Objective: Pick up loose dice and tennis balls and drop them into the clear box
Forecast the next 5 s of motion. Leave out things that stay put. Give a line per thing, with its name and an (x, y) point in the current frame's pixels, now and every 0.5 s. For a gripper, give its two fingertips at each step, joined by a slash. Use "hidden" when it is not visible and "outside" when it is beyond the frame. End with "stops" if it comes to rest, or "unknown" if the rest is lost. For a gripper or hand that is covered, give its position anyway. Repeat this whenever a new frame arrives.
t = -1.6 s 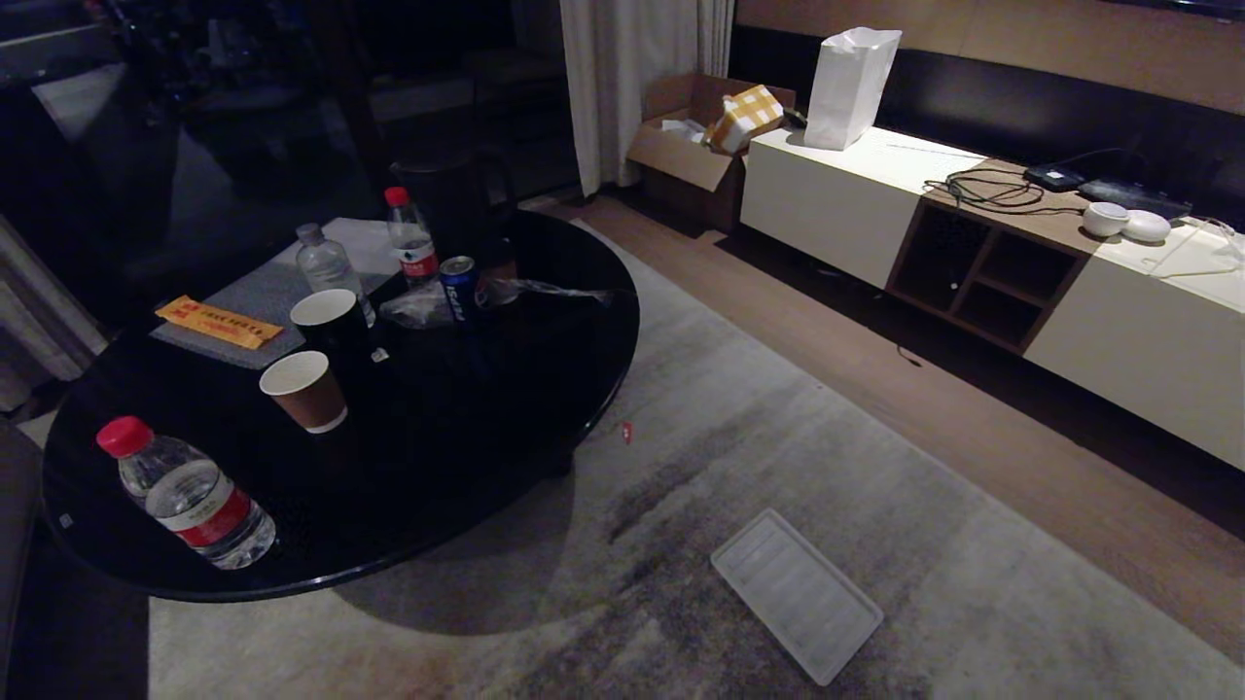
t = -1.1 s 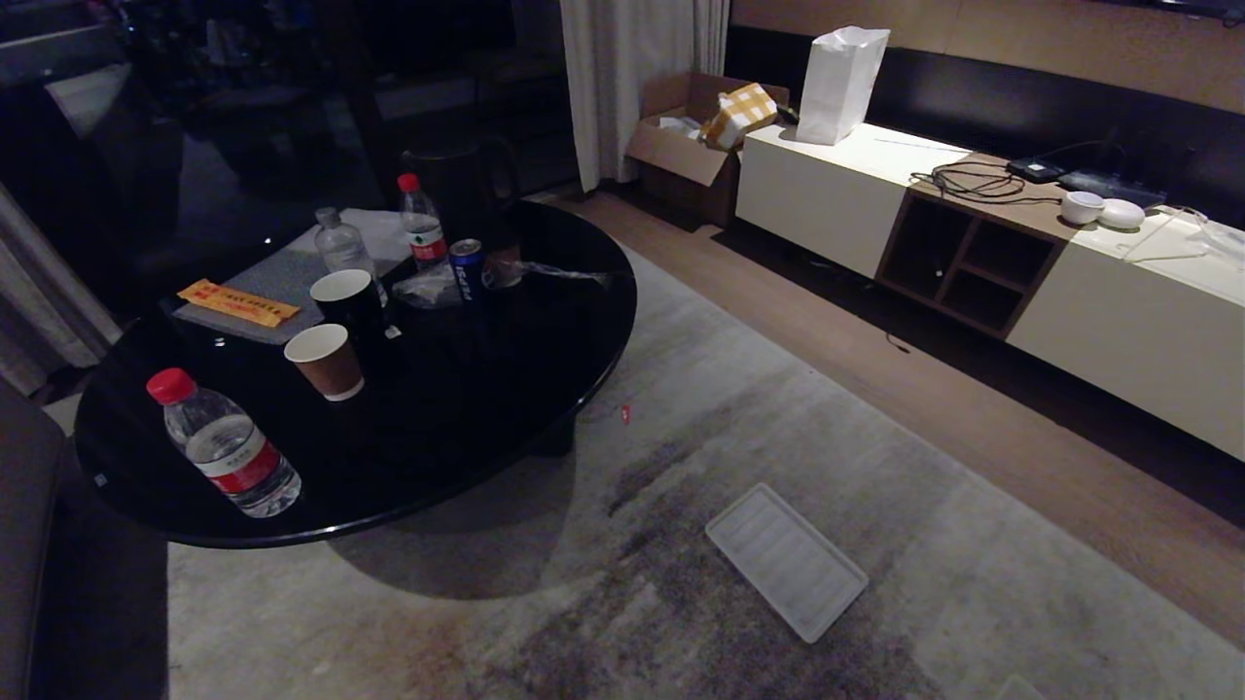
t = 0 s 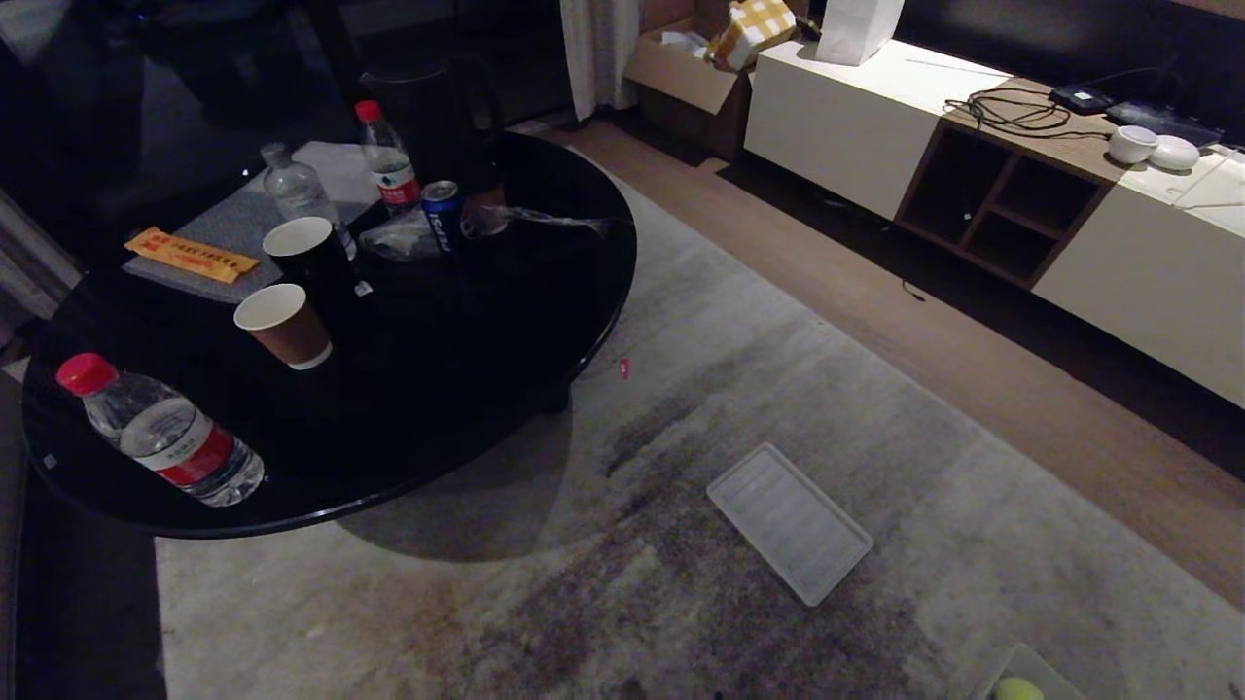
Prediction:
translucent plastic lid: (788, 523) (794, 496) (799, 468) (807, 441) (816, 416) (828, 389) (842, 363) (852, 349) (851, 305) (850, 290) (850, 290)

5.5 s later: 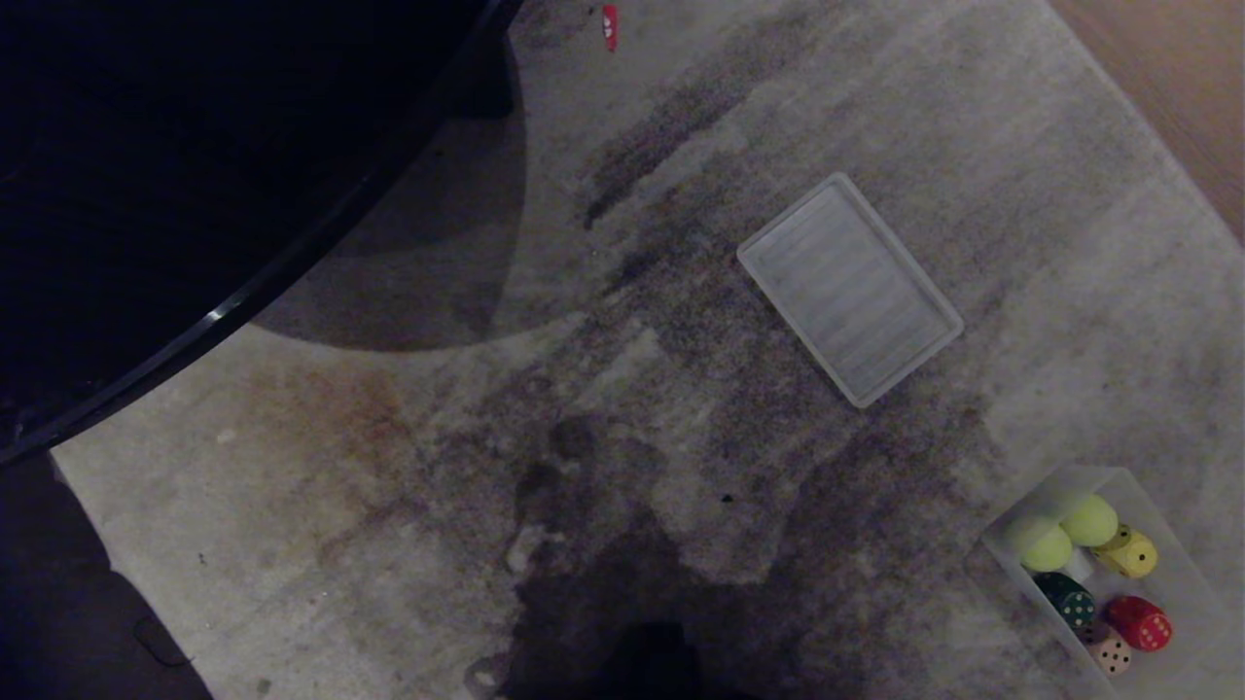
translucent plastic lid: (850, 290) (850, 290) (850, 290) (850, 290) (850, 290) (850, 290) (852, 293) (862, 302) (878, 322) (895, 325) (920, 341)
robot's right gripper: outside outside (1092, 419)/(1094, 421) (968, 423)/(980, 436) (936, 417)/(967, 463) (911, 407)/(941, 465) (887, 406)/(921, 465) (888, 427)/(906, 455) (918, 459)/(919, 460) (932, 463)/(934, 465) (981, 459)/(983, 460)

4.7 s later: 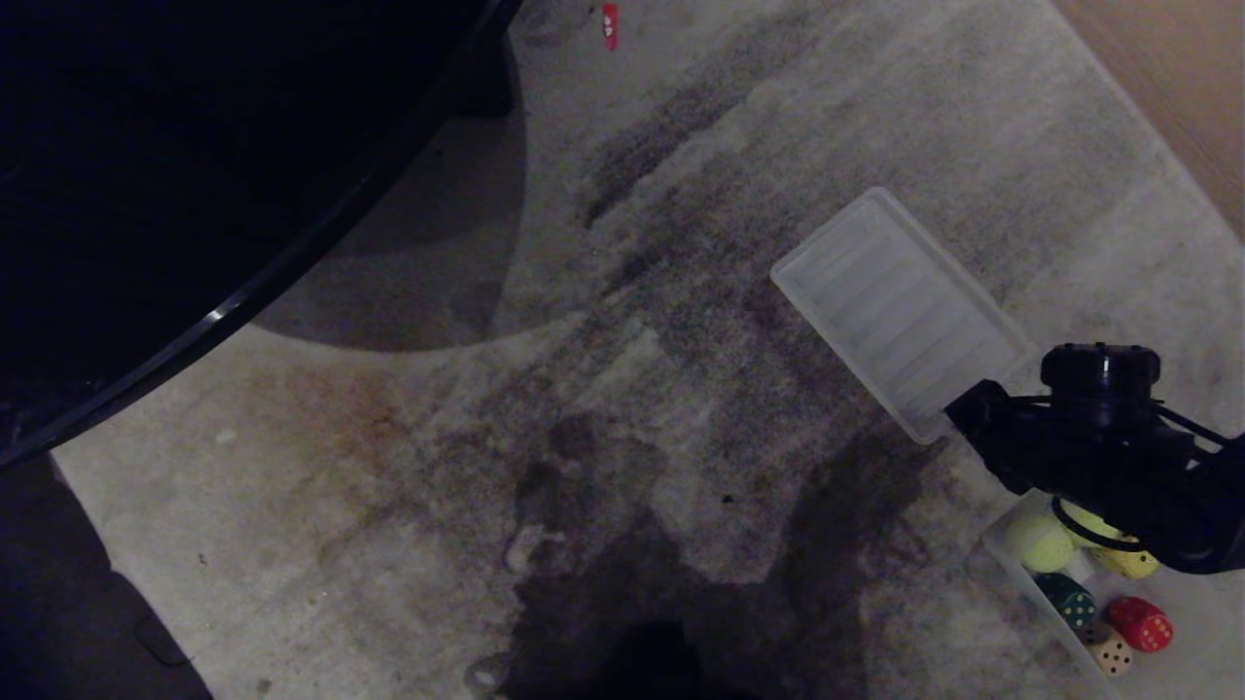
translucent plastic lid: (903, 315) (935, 363) (998, 497) (1041, 615) (1067, 657) (1088, 665) (1085, 656) (1081, 650) (1077, 663) stops
robot's right gripper: (948, 452)/(949, 453) (1020, 486)/(1022, 487) (1154, 611)/(1157, 612) outside outside outside outside stops

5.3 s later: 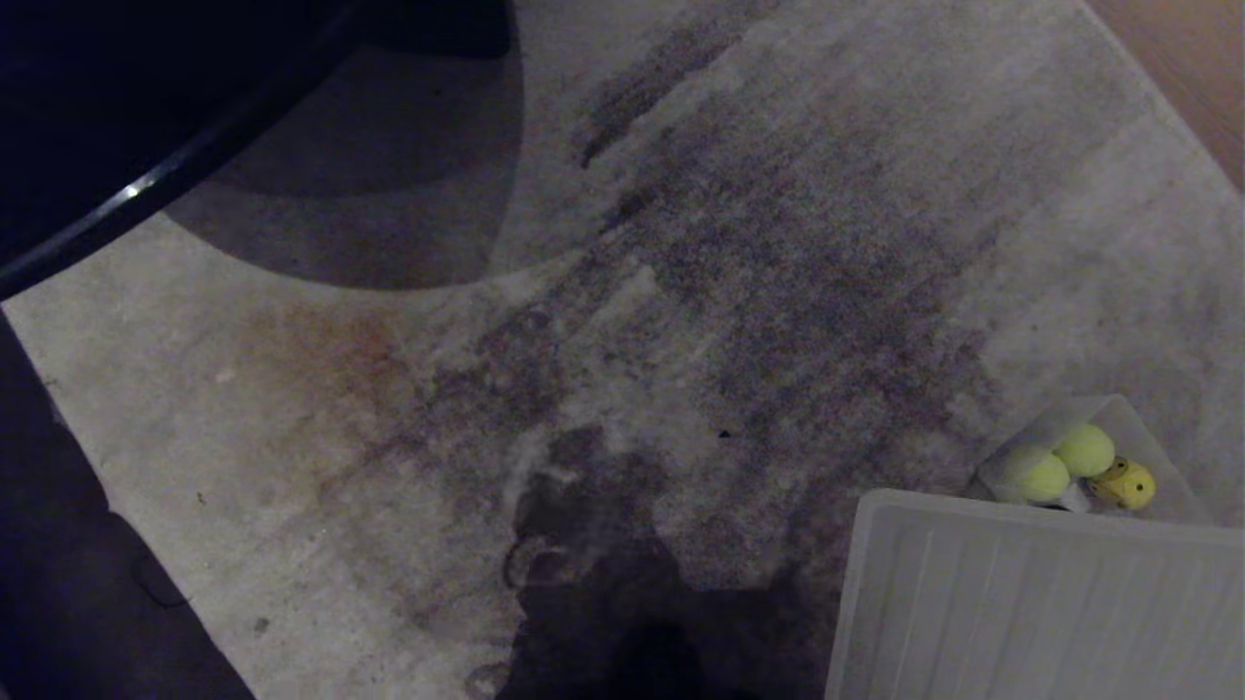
translucent plastic lid: (1074, 663) (1073, 662) (1072, 661) (1072, 659) (1072, 659) (1071, 659) (1070, 659) (1070, 659) (1084, 599) (1091, 502) (1048, 335)
robot's right gripper: outside outside outside outside outside outside outside outside outside outside (1212, 508)/(1215, 509)

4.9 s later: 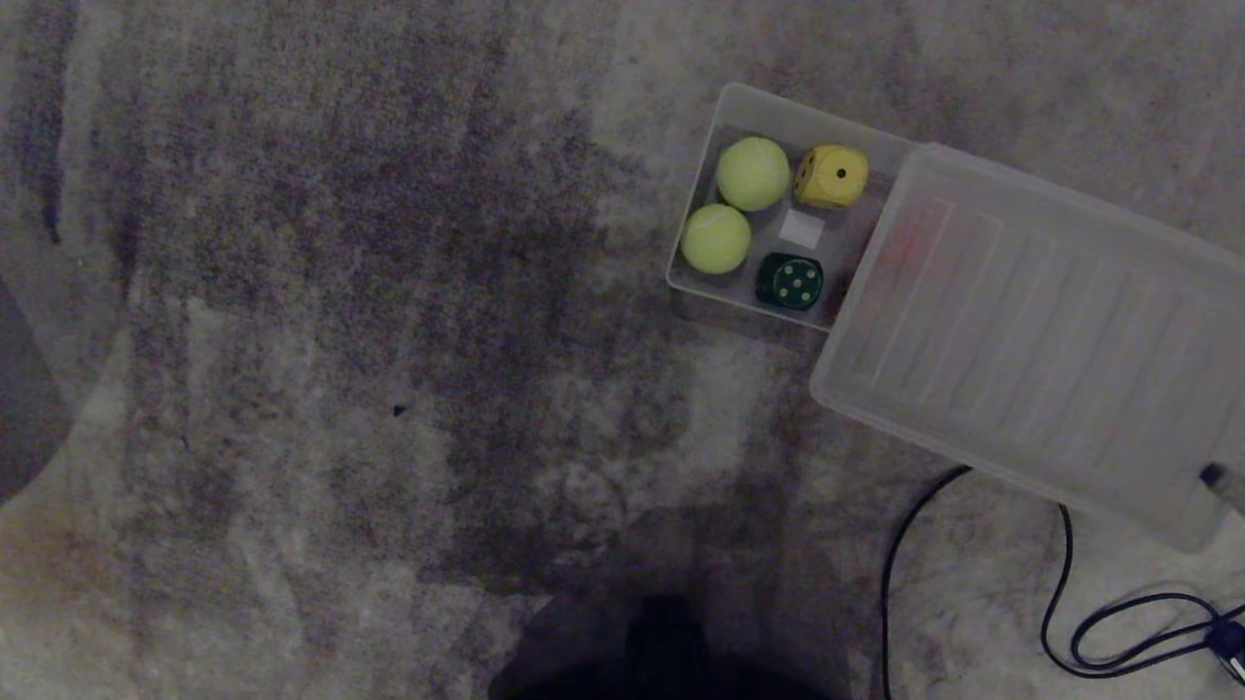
translucent plastic lid: (1062, 344) (953, 277) (869, 233) (848, 232) (839, 236) (837, 237) (837, 237) (837, 237) (842, 239) (849, 242) (865, 192)
robot's right gripper: (1236, 531)/(1239, 532) (1074, 386)/(1076, 387) (976, 393)/(978, 394) (965, 361)/(967, 362) (960, 356)/(962, 356) (949, 325)/(995, 331) (966, 325)/(1027, 345) (1011, 408)/(1024, 415) (950, 420)/(952, 421) (881, 404)/(882, 405) (888, 365)/(889, 367)

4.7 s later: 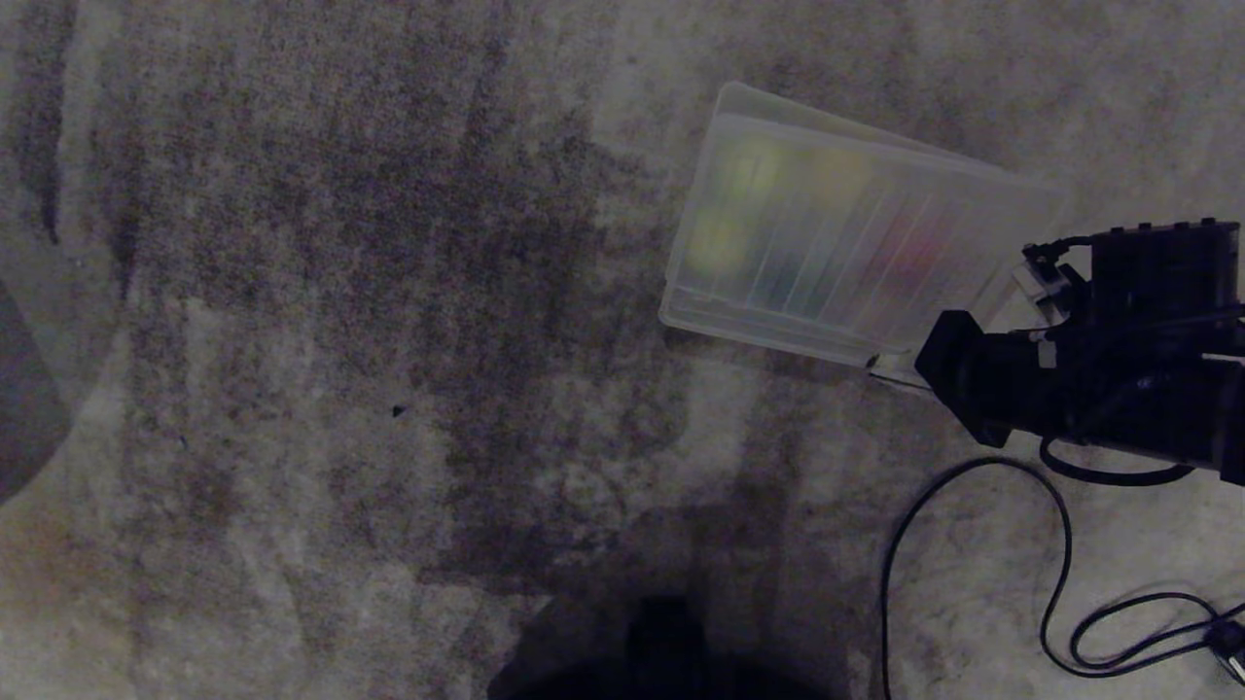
translucent plastic lid: (852, 243) (871, 167) (890, 91) (903, 41) stops
robot's right gripper: (877, 398)/(878, 399) (897, 351)/(898, 352) (909, 339)/(910, 341) (1031, 291)/(1035, 296) (1215, 187)/(1220, 260) (1238, 95)/(1188, 202) (1187, 83)/(1111, 199) (1110, 86)/(1045, 196) (1063, 95)/(1002, 202) (1061, 93)/(999, 201) (1055, 86)/(995, 188)

